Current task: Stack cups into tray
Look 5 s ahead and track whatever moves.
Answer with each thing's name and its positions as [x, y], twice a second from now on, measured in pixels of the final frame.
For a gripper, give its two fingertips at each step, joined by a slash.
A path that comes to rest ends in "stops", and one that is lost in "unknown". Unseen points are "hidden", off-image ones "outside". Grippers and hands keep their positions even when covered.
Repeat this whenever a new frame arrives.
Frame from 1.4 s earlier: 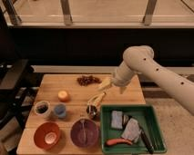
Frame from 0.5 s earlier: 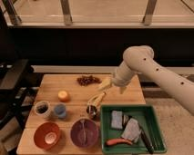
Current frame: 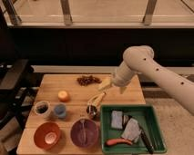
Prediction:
robot's right gripper: [120, 94]/[100, 92] [120, 94]/[100, 92] [121, 93]/[101, 91] [120, 83]/[101, 88] [115, 87]/[98, 94] [112, 91]/[95, 99] [110, 92]/[94, 100] [106, 93]/[91, 102] [103, 95]/[89, 105] [101, 99]/[87, 109] [102, 103]/[88, 111]

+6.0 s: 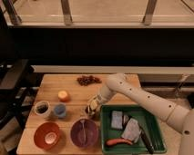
shiny metal cup: [91, 112] [90, 107] [87, 96] [76, 90] [65, 93] [61, 95] [57, 98] [55, 101] [55, 104] [57, 106] [60, 108]
robot's right gripper: [96, 108]/[92, 110] [95, 106]/[94, 106] [94, 95]/[93, 95] [82, 89]/[81, 89] [73, 90]/[72, 90] [64, 95]/[63, 95] [64, 95]/[63, 95] [62, 97]/[61, 98] [63, 99]/[59, 103] [68, 99]/[58, 108] [70, 99]/[59, 107]

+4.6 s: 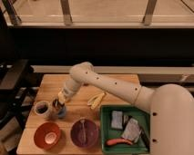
shiny metal cup: [58, 106] [60, 108] [62, 109] [62, 109] [62, 109] [62, 109] [62, 109] [65, 101] [84, 100] [90, 99] [95, 101]
blue plastic cup: [60, 111] [61, 111] [62, 111] [62, 111] [62, 111] [62, 111] [62, 110] [65, 103] [84, 101] [90, 101] [95, 102]
robot's right gripper: [68, 99]/[58, 108] [70, 99]/[59, 107] [70, 99]/[59, 107] [69, 98]/[58, 107] [72, 99]/[60, 107] [70, 103]/[62, 109] [67, 107]/[66, 107] [71, 100]/[70, 101] [90, 99]/[89, 99] [97, 99]/[96, 99] [98, 99]/[97, 99]

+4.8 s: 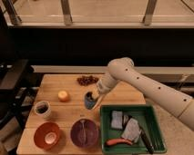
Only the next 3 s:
shiny metal cup: [90, 99] [103, 102] [112, 106] [115, 108] [113, 109] [110, 109] [107, 109]
blue plastic cup: [90, 101] [103, 104] [112, 108] [115, 110] [112, 110] [110, 111] [107, 111]
robot's right gripper: [96, 99]/[96, 99] [106, 100]/[105, 101] [121, 107]/[120, 108] [121, 108]/[120, 109] [118, 111]/[117, 111] [118, 107]/[108, 112] [120, 104]/[103, 112]

